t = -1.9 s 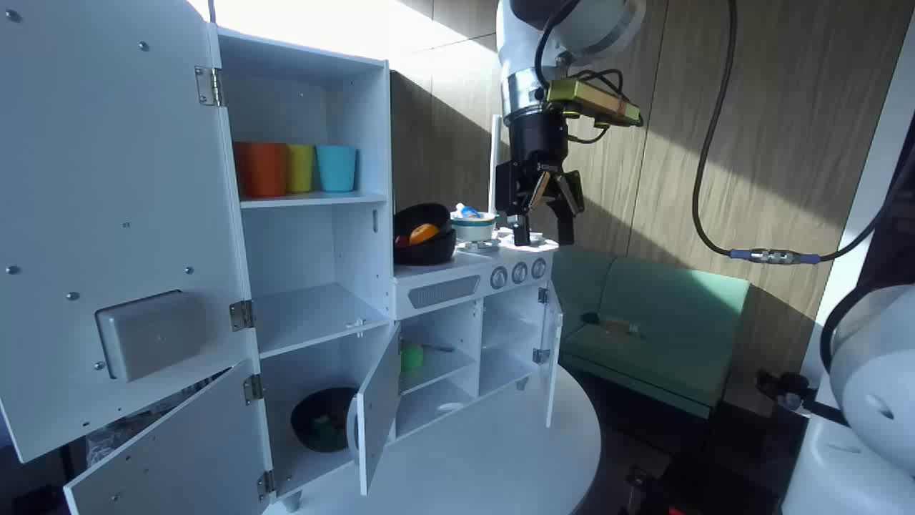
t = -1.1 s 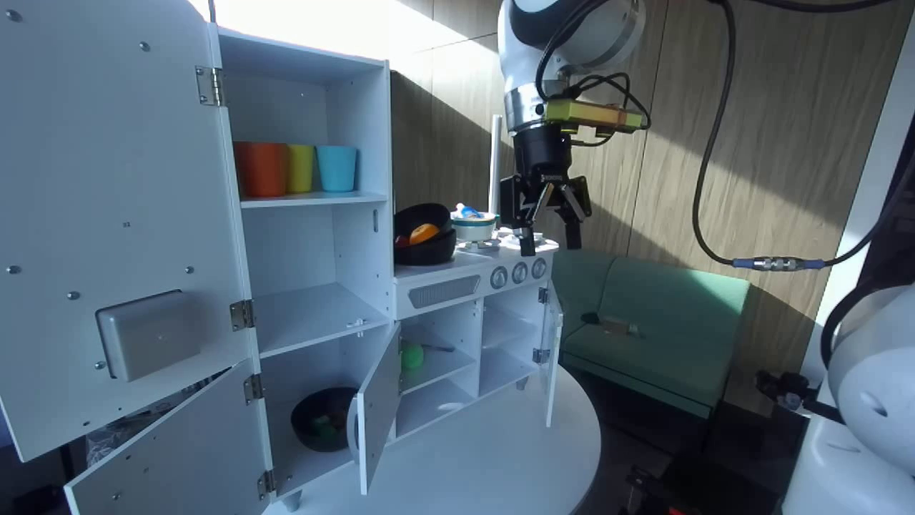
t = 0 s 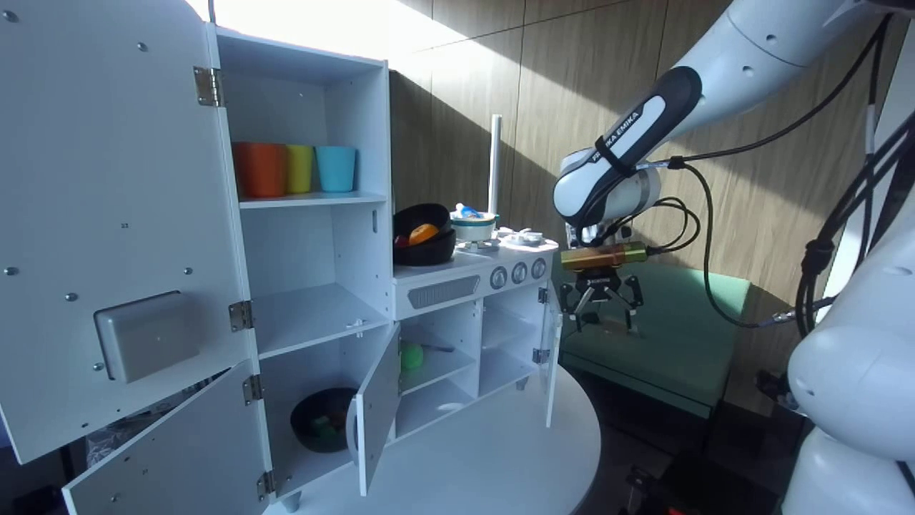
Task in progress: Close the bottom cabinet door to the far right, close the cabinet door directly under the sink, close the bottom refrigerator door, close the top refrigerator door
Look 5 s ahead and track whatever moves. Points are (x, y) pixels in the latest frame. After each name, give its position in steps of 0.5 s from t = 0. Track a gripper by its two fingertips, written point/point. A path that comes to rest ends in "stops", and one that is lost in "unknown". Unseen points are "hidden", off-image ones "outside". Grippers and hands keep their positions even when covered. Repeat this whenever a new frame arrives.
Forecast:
white oven door with window: (552, 351) (548, 352) (532, 349) (521, 345) stops
small white cabinet door: (379, 403) (379, 403) (379, 403) (379, 403) (379, 403) (379, 403) (379, 403) (382, 403) (420, 402) (437, 388) (453, 375)
gripper: (628, 326)/(583, 330) (617, 329)/(577, 327) (576, 318)/(537, 313) (546, 318)/(509, 310) (503, 305)/(461, 296) (469, 324)/(421, 322) (422, 352)/(367, 357) (418, 381)/(364, 397) (472, 356)/(426, 379) (531, 327)/(494, 351) (512, 316)/(468, 336)

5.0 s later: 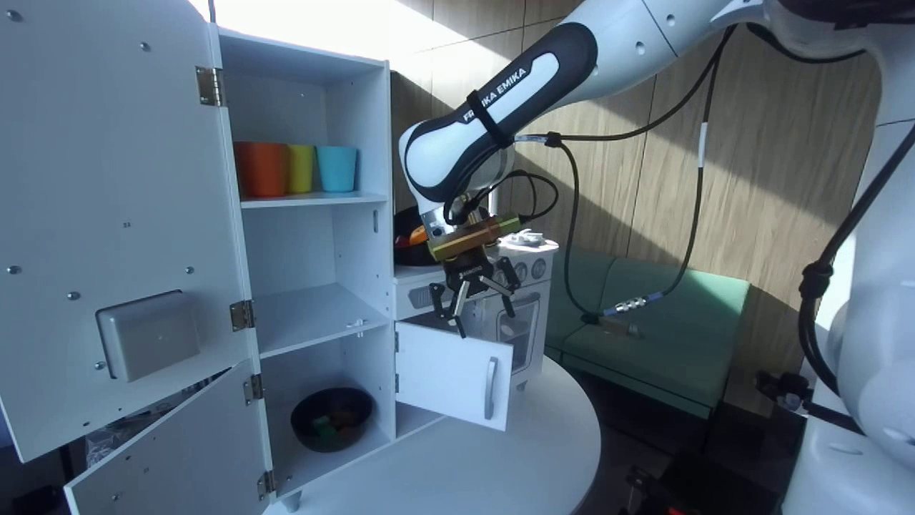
small white cabinet door: (453, 375) (452, 377) (454, 373) (453, 368) (447, 361) (441, 354) stops
gripper: (512, 316)/(468, 336) (497, 349)/(448, 366) (464, 380)/(416, 393) (486, 359)/(445, 372) (494, 340)/(454, 346) (500, 336)/(462, 336) (486, 339)/(442, 346) (457, 338)/(405, 352) (454, 336)/(401, 351) (369, 373)/(306, 386) (287, 389)/(217, 388)

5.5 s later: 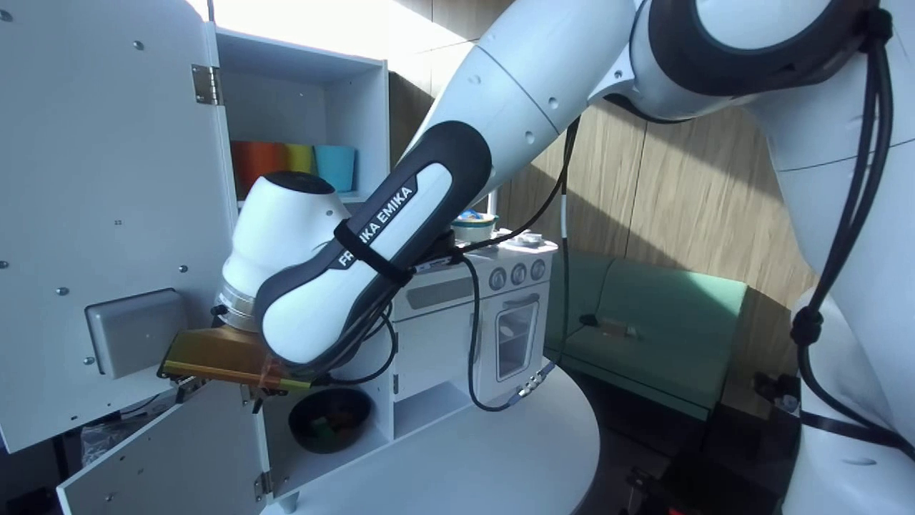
short white fridge door with emblem: (173, 471) (180, 471) (186, 472) (191, 475) (196, 477) (208, 479) (228, 478) (245, 476) stops
gripper: (254, 407)/(183, 399) (239, 417)/(166, 407) (253, 414)/(174, 415) (298, 387)/(223, 397) (236, 428)/(140, 437) outside (269, 478)/(173, 509) (340, 446)/(259, 490) (338, 388)/(268, 430) (223, 375)/(126, 399) (184, 459)/(80, 482)

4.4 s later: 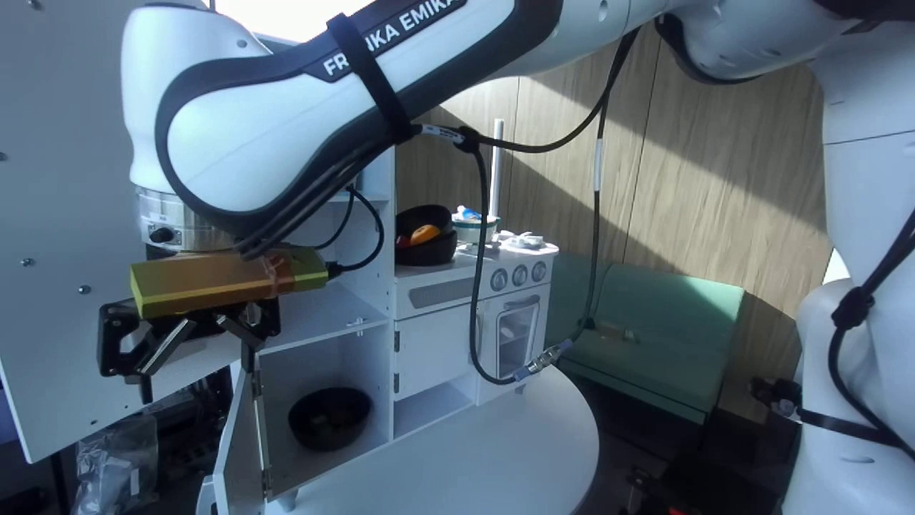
short white fridge door with emblem: (240, 475) (238, 476) (270, 474) (290, 455) (308, 434) (326, 413) stops
gripper: (245, 367)/(153, 395) (184, 448)/(80, 469) (230, 457)/(135, 488) (325, 416)/(259, 446) (367, 370)/(315, 388) (364, 349)/(312, 362) (340, 327)/(278, 337) (329, 225)/(258, 217) (299, 137)/(220, 105) (299, 136)/(220, 104) (309, 86)/(238, 59)

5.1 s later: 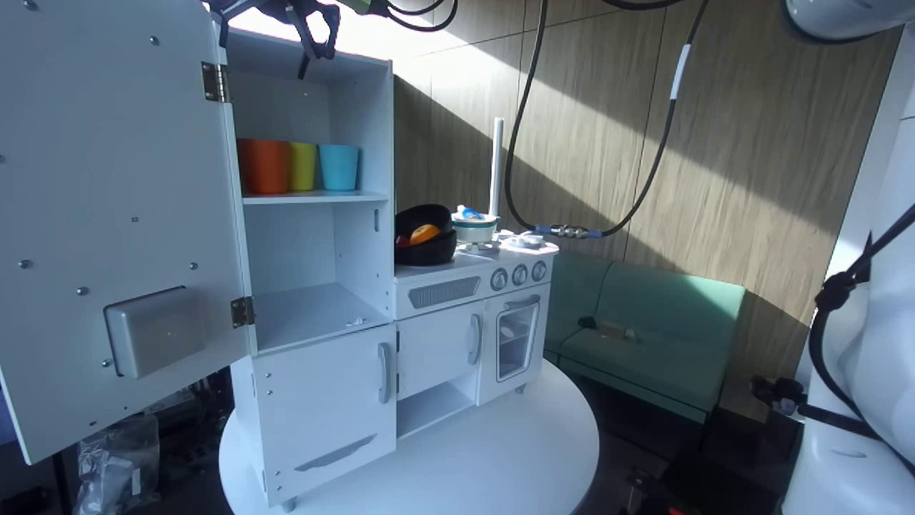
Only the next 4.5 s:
tall white fridge door with dispenser: (117, 206) (115, 206) (118, 206) (129, 207) (181, 208) (274, 197) (320, 180) (317, 179) stops
gripper: (299, 74)/(228, 45) (260, 9)/outside outside outside outside outside outside outside/(297, 0) outside (387, 26)/(310, 24)

